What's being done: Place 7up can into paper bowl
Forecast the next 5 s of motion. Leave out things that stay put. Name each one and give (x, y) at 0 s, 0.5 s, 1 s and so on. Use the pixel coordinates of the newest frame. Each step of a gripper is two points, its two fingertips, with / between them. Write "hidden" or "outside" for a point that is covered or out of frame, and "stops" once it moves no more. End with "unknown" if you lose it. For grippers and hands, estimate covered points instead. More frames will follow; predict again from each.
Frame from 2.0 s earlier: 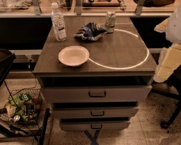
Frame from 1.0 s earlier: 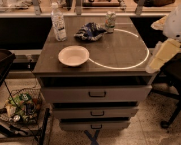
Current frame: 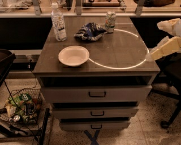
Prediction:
robot gripper with yellow fingers: (147, 58)/(158, 25) (146, 57)/(158, 24) (141, 46)/(160, 16) (138, 31)/(165, 7) (140, 16)/(173, 0) (136, 17)/(167, 0) (128, 19)/(159, 0) (121, 19)/(150, 1) (117, 19)/(143, 3) (111, 21)/(136, 8) (108, 23)/(132, 11)

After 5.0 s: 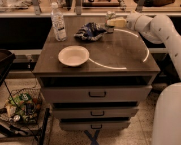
7up can: (110, 22) (110, 22) (110, 22) (110, 22) (110, 22) (109, 22) (108, 23) (107, 21) (107, 15) (106, 14) (101, 21)
robot gripper with yellow fingers: (108, 23)/(132, 11) (105, 23)/(128, 11) (102, 22)/(125, 12) (101, 22)/(121, 12) (100, 21)/(115, 13) (102, 19)/(109, 15) (102, 19)/(109, 15) (101, 18)/(108, 13) (101, 12)/(109, 7) (99, 11)/(107, 5) (94, 18)/(103, 11)

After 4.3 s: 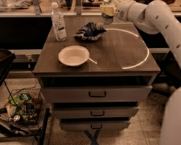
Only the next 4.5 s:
7up can: (108, 12) (103, 19) (98, 26) (92, 32) (82, 38) (75, 43) (72, 46) (73, 48) stops
robot gripper with yellow fingers: (101, 8)/(109, 3) (95, 16)/(105, 9) (90, 23)/(100, 15) (83, 31)/(94, 22) (73, 37)/(84, 27) (67, 42)/(77, 31) (64, 45)/(74, 35) (65, 47)/(74, 37) stops

